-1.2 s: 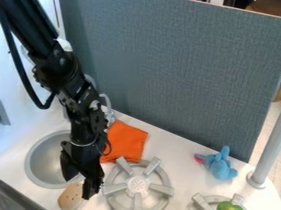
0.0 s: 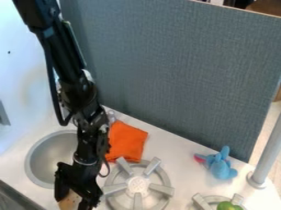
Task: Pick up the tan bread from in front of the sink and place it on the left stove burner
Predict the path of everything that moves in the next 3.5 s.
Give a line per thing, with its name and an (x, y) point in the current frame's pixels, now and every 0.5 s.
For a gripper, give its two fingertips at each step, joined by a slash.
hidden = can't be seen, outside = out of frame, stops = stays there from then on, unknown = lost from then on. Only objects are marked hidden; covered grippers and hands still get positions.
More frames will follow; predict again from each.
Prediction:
tan bread: (72, 197) (75, 197) (78, 196) (100, 187) (123, 178) (133, 175) (135, 177) (138, 179)
black robot gripper: (60, 200)/(81, 208) (63, 200)/(81, 208) (66, 199)/(80, 208) (89, 190)/(103, 200) (112, 180)/(126, 190) (118, 172)/(133, 183) (112, 165)/(131, 177) (107, 157)/(129, 172)

